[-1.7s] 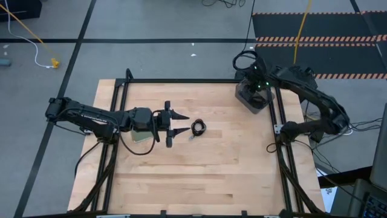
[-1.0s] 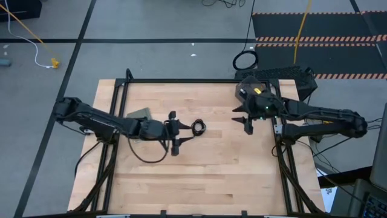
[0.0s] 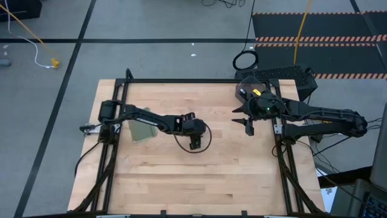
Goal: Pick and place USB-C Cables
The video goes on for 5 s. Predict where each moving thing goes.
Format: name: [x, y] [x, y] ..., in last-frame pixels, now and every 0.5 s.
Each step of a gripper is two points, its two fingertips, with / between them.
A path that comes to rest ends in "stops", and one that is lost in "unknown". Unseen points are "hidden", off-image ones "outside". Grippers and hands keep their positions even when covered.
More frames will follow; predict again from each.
coiled black USB-C cable: [198, 128] hidden hidden hidden hidden [212, 139] [215, 144] stops
robot's left gripper: [200, 128]/[202, 136] [198, 131]/[199, 139] [198, 132]/[198, 135] [202, 133]/[202, 136] [210, 141]/[209, 144] [208, 146]/[208, 149] [212, 150]/[211, 153] [214, 151]/[213, 154] [214, 151]/[213, 155] [215, 151]/[213, 155] [215, 142]/[212, 153]
robot's right gripper: [232, 119]/[232, 112] [232, 120]/[232, 112] [232, 120]/[232, 112] [232, 120]/[232, 112] [232, 120]/[232, 113] [231, 128]/[231, 120] [227, 140]/[225, 131] [223, 149]/[220, 139] [217, 149]/[216, 142] [217, 148]/[216, 145] [217, 145]/[217, 144]

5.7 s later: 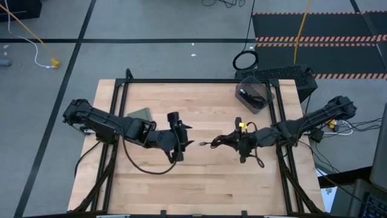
coiled black USB-C cable: [215, 143] [223, 129] [235, 102] [245, 79] [250, 75] [248, 81] [248, 87] [248, 91] [249, 93] stops
robot's left gripper: [192, 127]/[194, 139] [187, 122]/[189, 134] [185, 117]/[187, 129] [185, 117]/[187, 129] [186, 116]/[188, 128] [186, 116]/[188, 128] [186, 116]/[188, 128] [187, 118]/[188, 131] stops
robot's right gripper: [220, 141]/[219, 140] [230, 132]/[230, 130] [244, 102]/[244, 100] [256, 78]/[257, 76] [255, 75]/[256, 74] [254, 81]/[255, 80] [255, 87]/[256, 86] [255, 88]/[256, 87] [252, 90]/[255, 86] [241, 93]/[244, 89] [233, 108]/[234, 105]

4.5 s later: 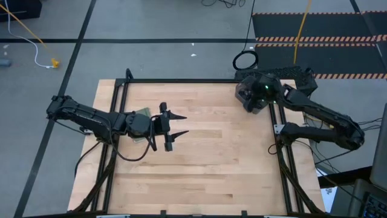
robot's left gripper: [187, 118]/[189, 131] [187, 120]/[189, 133] [182, 124]/[183, 137] [169, 116]/[173, 127] [166, 121]/[166, 123] [163, 114]/[163, 115] [163, 120]/[163, 120] [162, 131]/[162, 131] [158, 129]/[158, 130] [155, 135]/[155, 135] [153, 130]/[153, 130]
robot's right gripper: [241, 93]/[244, 89] [233, 108]/[234, 105] [230, 118]/[230, 117] [230, 126]/[230, 126] [231, 127]/[231, 127] [233, 129]/[233, 129] [234, 127]/[234, 127] [235, 125]/[235, 125] [238, 123]/[239, 123] [242, 122]/[242, 122] [243, 122]/[243, 122]

